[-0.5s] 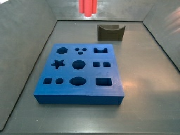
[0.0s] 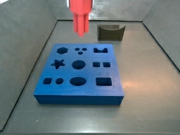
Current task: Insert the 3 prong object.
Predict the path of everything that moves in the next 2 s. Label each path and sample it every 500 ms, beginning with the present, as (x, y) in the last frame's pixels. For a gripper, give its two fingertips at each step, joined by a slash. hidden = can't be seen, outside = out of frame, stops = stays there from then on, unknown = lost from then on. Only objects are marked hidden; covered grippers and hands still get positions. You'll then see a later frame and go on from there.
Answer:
red three-prong peg: (81, 15) (80, 26) (82, 36) (82, 45) (80, 49)
gripper: (88, 6)/(74, 5) (86, 23)/(74, 22) (87, 34)/(76, 33) (87, 42)/(76, 42) (85, 46)/(75, 46)

